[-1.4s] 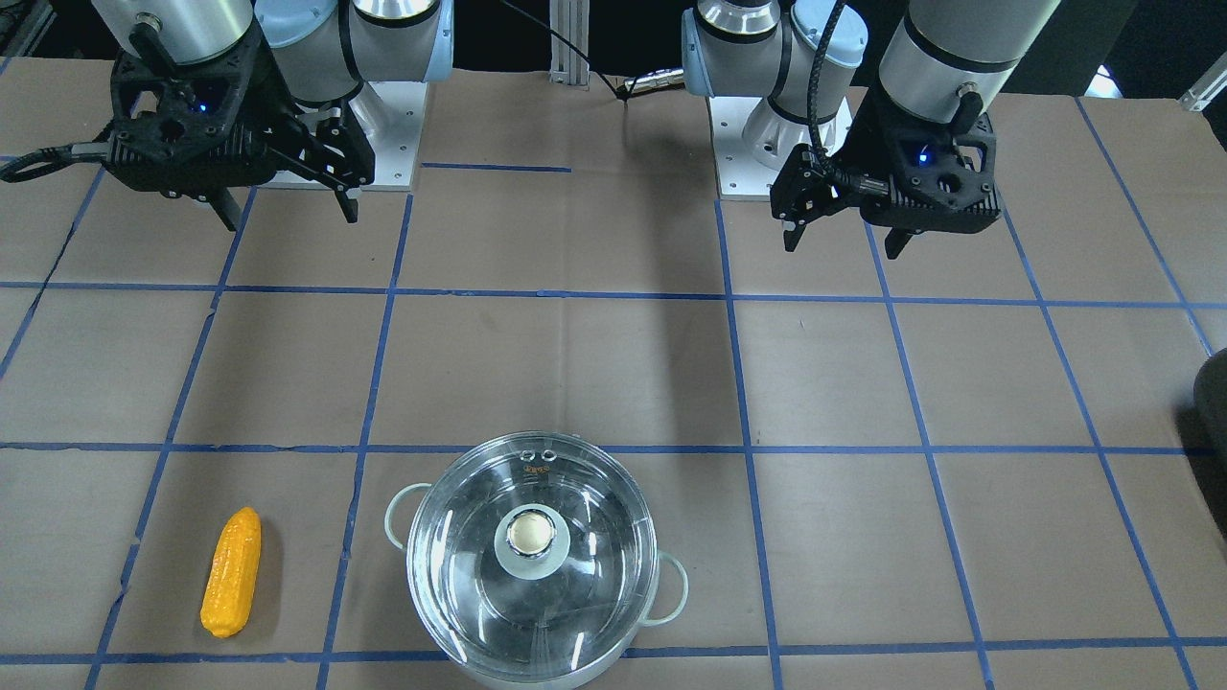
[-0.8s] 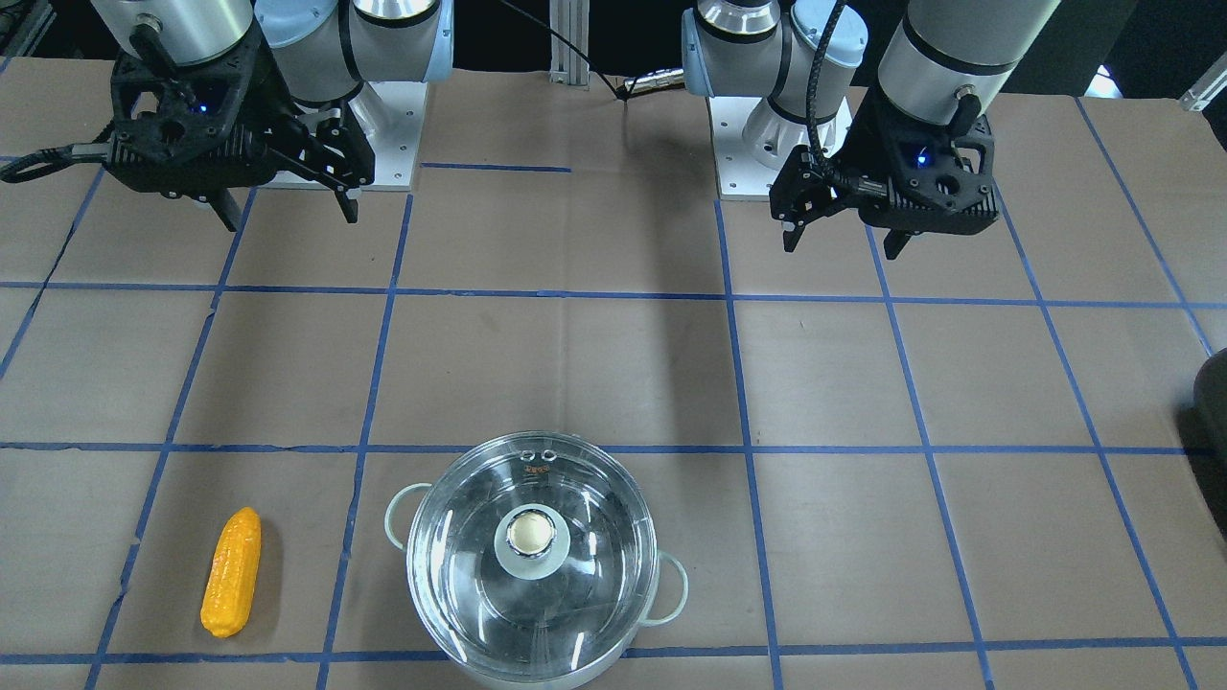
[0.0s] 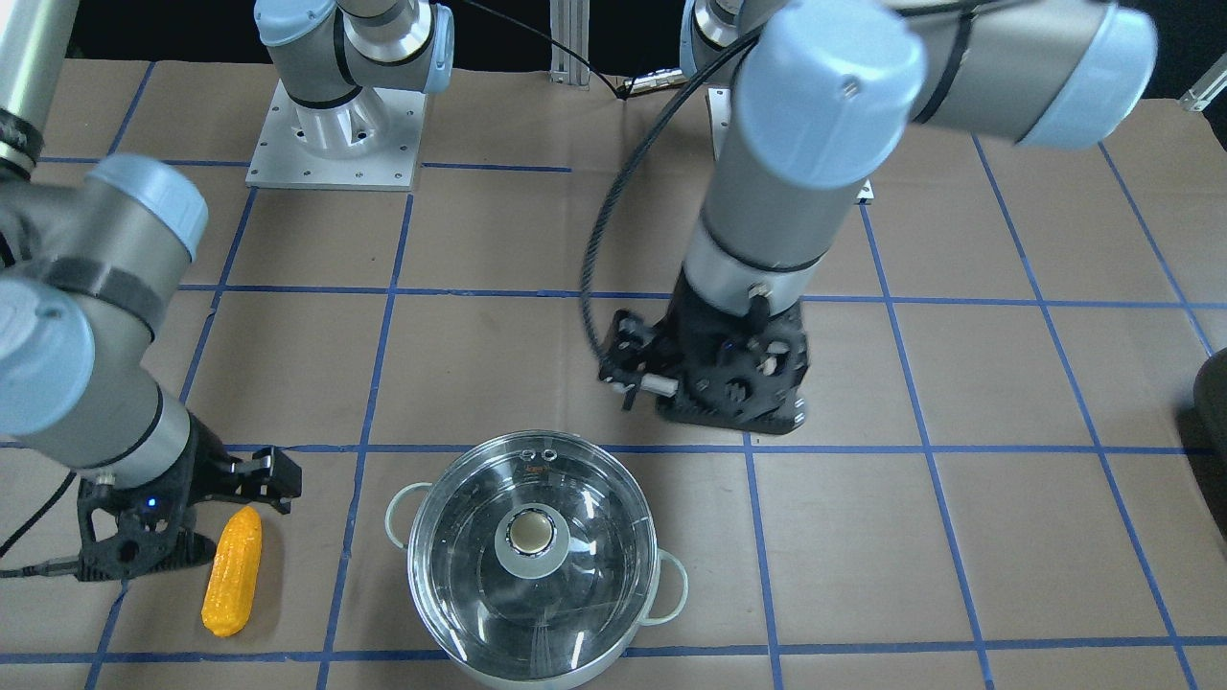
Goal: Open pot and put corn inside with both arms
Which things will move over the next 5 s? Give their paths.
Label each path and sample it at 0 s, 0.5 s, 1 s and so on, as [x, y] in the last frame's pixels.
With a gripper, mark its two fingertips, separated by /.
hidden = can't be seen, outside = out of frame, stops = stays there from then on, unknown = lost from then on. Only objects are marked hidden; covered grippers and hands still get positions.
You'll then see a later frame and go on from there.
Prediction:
yellow corn cob: [232, 571] [225, 570] [218, 569] [208, 528] [197, 474] [188, 433] [316, 494] [449, 557] [523, 593] stops
glass pot lid: [531, 554] [531, 554] [531, 554] [530, 556] [528, 558] [526, 561] [660, 554] [800, 547] [875, 544] [869, 548] [863, 552]
robot's left gripper: [731, 416]/[632, 405] [597, 531]/[502, 526] [568, 548]/[475, 548] [569, 533]/[478, 532] [567, 531]/[483, 530] [551, 531]/[501, 530] [704, 501]/[651, 499] [914, 509]/[870, 510] [898, 530]/[858, 530] [907, 522]/[842, 525] [935, 426]/[852, 425]
robot's right gripper: [287, 505]/[201, 519] [271, 562]/[202, 574] [248, 568]/[216, 573] [217, 485]/[181, 490] [220, 427]/[182, 431] [222, 425]/[185, 430] [278, 437]/[240, 441] [493, 517]/[457, 519] [543, 566]/[511, 569] [558, 550]/[478, 556] [457, 415]/[355, 419]

